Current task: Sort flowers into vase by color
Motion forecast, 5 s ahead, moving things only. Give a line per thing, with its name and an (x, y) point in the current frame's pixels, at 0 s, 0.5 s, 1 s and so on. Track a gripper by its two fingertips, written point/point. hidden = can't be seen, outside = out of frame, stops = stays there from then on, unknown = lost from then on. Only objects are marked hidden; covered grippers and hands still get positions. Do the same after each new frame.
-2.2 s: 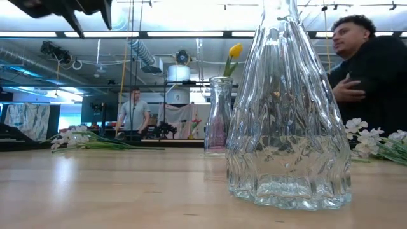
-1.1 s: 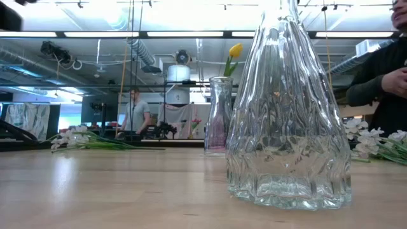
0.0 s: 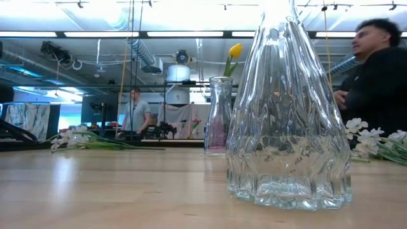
yellow tulip: hidden hidden hidden hidden hidden hidden (228, 8) (228, 8) (236, 7) (241, 5) (231, 7)
robot's right gripper: outside outside outside outside outside outside (251, 4)/outside outside outside outside outside

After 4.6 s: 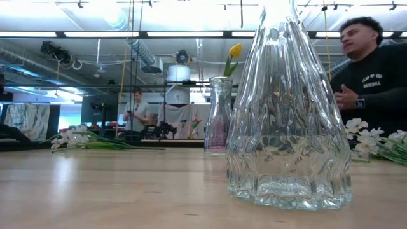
yellow tulip: (242, 5) (229, 8) (231, 8) (248, 9) (256, 8) (256, 8) (240, 9) (221, 20) (223, 31) (219, 36) (224, 31)
robot's left gripper: outside outside outside outside outside (185, 44)/(196, 23) (153, 38)/(160, 21) (157, 45)/(163, 31) (165, 38)/(171, 25) stops
robot's right gripper: outside outside outside outside outside outside outside (224, 15)/(224, 15) (222, 38)/(222, 38) (217, 45)/(217, 46) (217, 44)/(217, 44)

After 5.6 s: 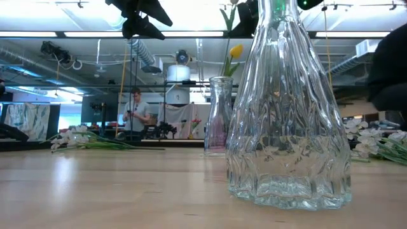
yellow tulip: (230, 25) (224, 38) (222, 41) (221, 41) (216, 40) (216, 40) (215, 40) (215, 48) (214, 70) (214, 92) (211, 89)
robot's left gripper: (164, 39)/(171, 26) (164, 39)/(171, 26) (165, 38)/(171, 25) (165, 38)/(171, 25) (165, 38)/(171, 25) (165, 38)/(171, 25) (165, 38)/(171, 25) (165, 38)/(171, 25) (165, 38)/(171, 25) (164, 39)/(171, 26) (159, 47)/(168, 31)
robot's right gripper: (228, 35)/(228, 35) (223, 45)/(223, 46) (220, 50)/(220, 50) (221, 51)/(221, 51) (217, 50)/(217, 50) (217, 52)/(218, 52) (217, 51)/(217, 52) (215, 49)/(216, 50) (215, 47)/(215, 49) (214, 46)/(215, 49) (221, 29)/(222, 32)

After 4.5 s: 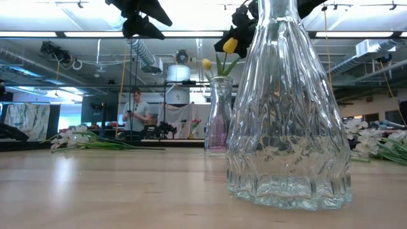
yellow tulip: (214, 92) (211, 89) (208, 86) stops
robot's left gripper: (164, 39)/(171, 26) (159, 47)/(168, 31) (148, 55)/(161, 36) (121, 74)/(140, 62) (133, 81)/(154, 70) (168, 62)/(180, 43) (115, 61)/(126, 50) (114, 54)/(122, 38) (139, 63)/(147, 41) (135, 73)/(144, 52) (137, 70)/(146, 48)
robot's right gripper: (214, 46)/(215, 49) (221, 29)/(222, 32) (250, 24)/(252, 27) (287, 26)/(288, 32) (311, 66)/(316, 71) (287, 98)/(294, 102) (262, 83)/(267, 89) (271, 60)/(275, 67) (294, 94)/(302, 98) (302, 117)/(311, 119) (309, 132)/(318, 133)

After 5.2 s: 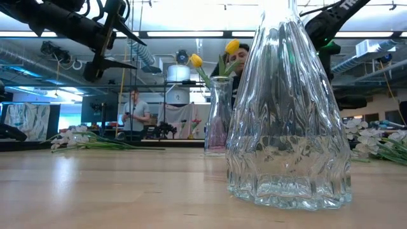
dark red tulip: hidden hidden hidden hidden hidden hidden hidden hidden hidden (240, 16) (231, 20)
robot's left gripper: (138, 68)/(147, 46) (140, 65)/(147, 42) (142, 60)/(149, 37) (142, 60)/(149, 37) (142, 60)/(149, 37) (143, 57)/(149, 33) (148, 42)/(150, 16) (150, 32)/(150, 6) (150, 33)/(150, 7) stops
robot's right gripper: (313, 138)/(322, 139) (310, 142)/(325, 144) (309, 150)/(328, 151) (314, 153)/(328, 154) (319, 153)/(321, 154) (286, 123)/(287, 123) (278, 75)/(278, 75) (274, 7)/(274, 7) (259, 9)/(259, 9) (246, 2)/(247, 3) (241, 4)/(241, 5)

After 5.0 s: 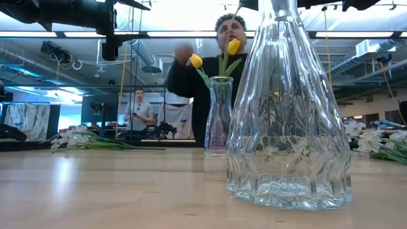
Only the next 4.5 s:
dark red tulip: (231, 20) (229, 27) (225, 37) (217, 47) (210, 57) (202, 67) (206, 67) stops
robot's left gripper: (150, 35)/(151, 10) (149, 36)/(151, 11) (149, 36)/(151, 11) (149, 36)/(151, 11) (149, 36)/(151, 11) (149, 36)/(151, 11) (149, 38)/(151, 13) (144, 54)/(149, 30) (114, 94)/(127, 75) (74, 113)/(97, 103)
robot's right gripper: (241, 4)/(241, 5) (232, 14)/(232, 14) (222, 31)/(222, 31) (220, 44)/(220, 45) (217, 39)/(220, 45) (220, 22)/(223, 35) outside/(254, 13) (299, 50)/(315, 63) (316, 82)/(336, 91) (290, 75)/(302, 84)

